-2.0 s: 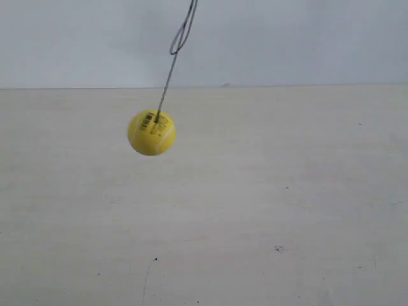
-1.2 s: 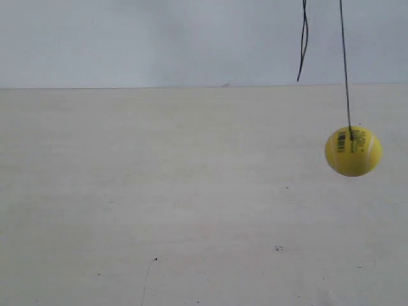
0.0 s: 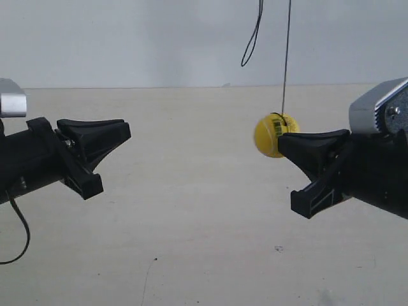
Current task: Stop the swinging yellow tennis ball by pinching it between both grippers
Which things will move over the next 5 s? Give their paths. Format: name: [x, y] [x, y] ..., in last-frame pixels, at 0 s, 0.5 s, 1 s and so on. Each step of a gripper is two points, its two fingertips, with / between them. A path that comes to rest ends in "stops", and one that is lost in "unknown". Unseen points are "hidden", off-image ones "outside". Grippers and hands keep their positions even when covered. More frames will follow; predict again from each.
yellow tennis ball: [277, 135] [193, 161] [227, 180] [230, 152] [286, 135] [255, 133] [220, 181] [217, 180] [213, 165] [226, 146] [258, 131]
robot's left gripper: [125, 127]/[127, 128] [148, 134]/[149, 136] [162, 160]/[163, 163] [181, 169]/[182, 171] [176, 161]/[177, 163] [176, 161]/[177, 163] [176, 161]/[177, 163] [177, 163]/[178, 166] [176, 165]/[177, 168] [175, 139]/[176, 141] [181, 151]/[183, 154]
robot's right gripper: [283, 142]/[283, 142] [261, 156]/[261, 156] [237, 167]/[237, 167] [235, 170]/[235, 170] [255, 163]/[255, 163] [269, 164]/[269, 164] [238, 169]/[238, 169] [232, 172]/[232, 172] [234, 174]/[234, 174] [238, 163]/[238, 163] [269, 157]/[269, 157]

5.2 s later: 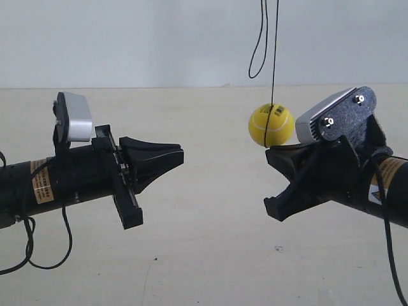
yellow tennis ball: [271, 126] [222, 179] [214, 196] [213, 200] [206, 190] [226, 178] [253, 167] [268, 157] [240, 156] [222, 161] [230, 157]
robot's left gripper: [182, 152]/[183, 154] [186, 161]/[187, 163] [206, 183]/[207, 186] [192, 180]/[193, 183] [187, 176]/[187, 179] [178, 175]/[179, 177] [178, 175]/[179, 177] [177, 161]/[178, 163] [178, 165]/[179, 167] [189, 170]/[190, 173] [192, 154]/[194, 157]
robot's right gripper: [271, 156]/[271, 156] [237, 169]/[237, 169] [222, 180]/[222, 180] [224, 182]/[224, 182] [225, 182]/[225, 182] [234, 172]/[234, 172] [230, 176]/[230, 176] [237, 170]/[237, 170] stops

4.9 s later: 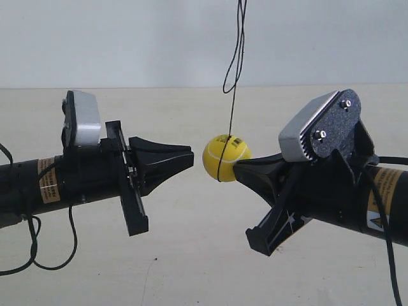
yellow tennis ball: [227, 158] [244, 155] [261, 152] [274, 142] [284, 128] [276, 173] [220, 201] [205, 205] [203, 197] stops
robot's left gripper: [192, 155]/[193, 157] [215, 154]/[216, 157] [214, 149]/[215, 152] [213, 154]/[214, 157] [213, 156]/[214, 159] [215, 164]/[216, 167] [217, 171]/[218, 174] [183, 165]/[184, 168] [180, 184]/[180, 187] stops
robot's right gripper: [238, 170]/[238, 170] [239, 171]/[239, 171] [241, 173]/[241, 173] [270, 164]/[270, 164] [299, 152]/[299, 152] [297, 156]/[297, 156] [274, 167]/[274, 167] [237, 194]/[237, 194] [232, 196]/[232, 196] stops

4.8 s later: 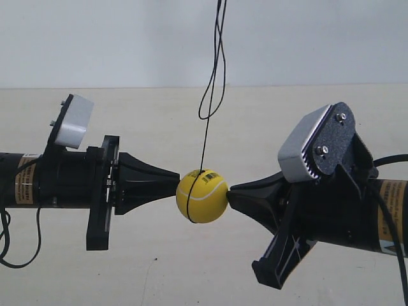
yellow tennis ball: [202, 196] [202, 196] [204, 194] [207, 191] [211, 188] [214, 187] [218, 187] [228, 192] [243, 200] [245, 198] [248, 194]
robot's left gripper: [180, 184]/[180, 186] [180, 184]/[180, 186] [180, 180]/[180, 183] [179, 180]/[179, 182] [180, 177]/[181, 180] [180, 175]/[181, 178] [180, 175]/[181, 178] [172, 166]/[173, 168] [161, 154]/[162, 157] [152, 152]/[153, 154] [151, 152]/[152, 155]
robot's right gripper: [232, 196]/[232, 196] [231, 196]/[231, 196] [238, 197]/[238, 197] [250, 197]/[250, 197] [241, 188]/[241, 188] [240, 185]/[240, 185] [244, 187]/[244, 187] [258, 186]/[258, 186] [287, 157]/[287, 157] [295, 159]/[295, 159] [291, 162]/[291, 162]

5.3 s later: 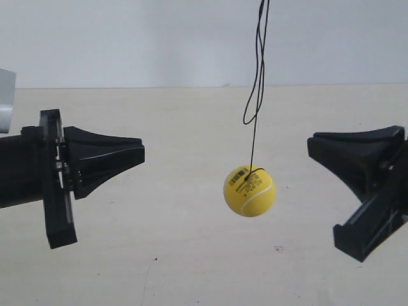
yellow tennis ball: [249, 191] [235, 192] [250, 205] [243, 196] [230, 220] [235, 219] [237, 210] [233, 223] [229, 228] [236, 215] [235, 222]
robot's left gripper: [141, 146]/[142, 149] [54, 119]/[57, 122] outside outside outside outside outside outside outside outside outside
robot's right gripper: [313, 142]/[313, 142] [405, 82]/[405, 82] outside stops

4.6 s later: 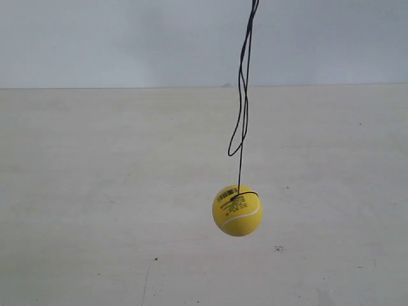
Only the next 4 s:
yellow tennis ball: [238, 210] [234, 225] [234, 230] [234, 230] [233, 231] [232, 231] [231, 230] stops

